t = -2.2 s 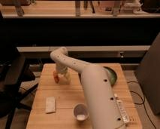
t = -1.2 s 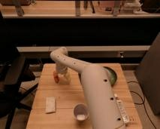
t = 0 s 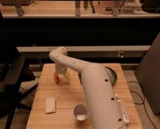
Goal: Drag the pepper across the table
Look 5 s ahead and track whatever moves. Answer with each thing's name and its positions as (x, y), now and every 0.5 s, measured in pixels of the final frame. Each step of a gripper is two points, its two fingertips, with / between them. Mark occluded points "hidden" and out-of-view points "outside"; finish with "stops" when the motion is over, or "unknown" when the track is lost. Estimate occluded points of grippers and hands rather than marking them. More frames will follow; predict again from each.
robot's right gripper: (68, 81)/(55, 77) (64, 77)/(49, 75) (63, 77)/(48, 76) (66, 78)/(51, 77) (68, 79)/(53, 78) (69, 80)/(55, 79) (69, 80)/(55, 79) (69, 81)/(55, 80) (69, 81)/(56, 80) (67, 81)/(59, 80) (64, 81)/(62, 80)

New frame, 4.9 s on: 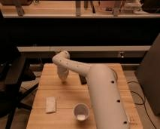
robot's right gripper: (65, 81)/(61, 80) (65, 82)/(64, 82) (65, 84)/(64, 84) (67, 86)/(66, 85) (65, 87)/(64, 87) (66, 88)/(65, 88) (68, 86)/(59, 86) (69, 82)/(53, 82) (66, 77)/(50, 78) (66, 71)/(50, 74) (66, 67)/(52, 69)

